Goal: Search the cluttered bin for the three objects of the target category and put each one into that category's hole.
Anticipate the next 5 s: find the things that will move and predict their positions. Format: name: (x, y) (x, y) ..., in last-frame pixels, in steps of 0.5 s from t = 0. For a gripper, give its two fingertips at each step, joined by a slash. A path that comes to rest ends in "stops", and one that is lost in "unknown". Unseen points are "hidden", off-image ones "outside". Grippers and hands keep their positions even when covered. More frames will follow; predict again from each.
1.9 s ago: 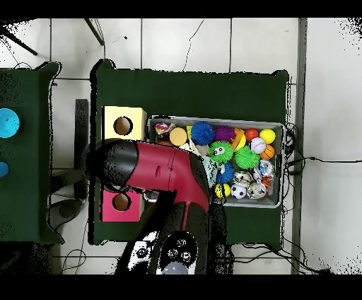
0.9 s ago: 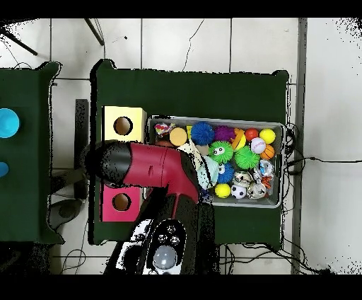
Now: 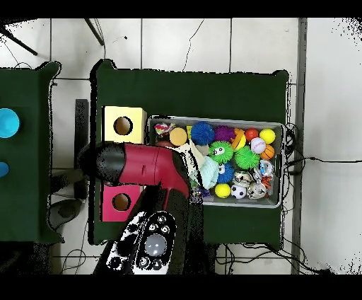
gripper: (145, 167)/(145, 167) (133, 173)/(133, 173) (144, 160)/(144, 160) (147, 159)/(147, 159) (102, 161)/(102, 161) (87, 158)/(87, 158) (96, 156)/(96, 156) (93, 164)/(93, 164) (107, 164)/(107, 164) (127, 160)/(127, 160) (131, 158)/(131, 158)

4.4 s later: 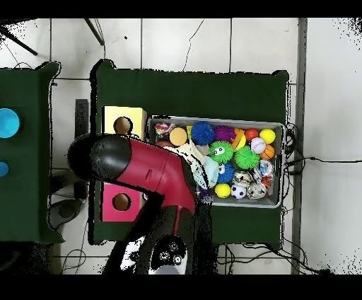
gripper: (123, 161)/(123, 161) (130, 159)/(130, 159) (134, 159)/(134, 159) (134, 166)/(134, 166) (130, 168)/(130, 168) (131, 165)/(131, 165) (138, 165)/(138, 165) (142, 164)/(142, 164) (164, 140)/(164, 140) (192, 123)/(192, 123) (189, 124)/(189, 124)

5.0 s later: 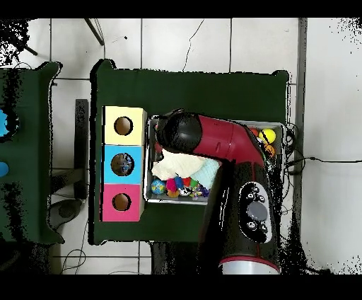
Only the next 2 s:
gripper: (188, 124)/(188, 124) (183, 124)/(183, 124) (183, 120)/(184, 121) (184, 115)/(192, 125) (183, 114)/(191, 122)

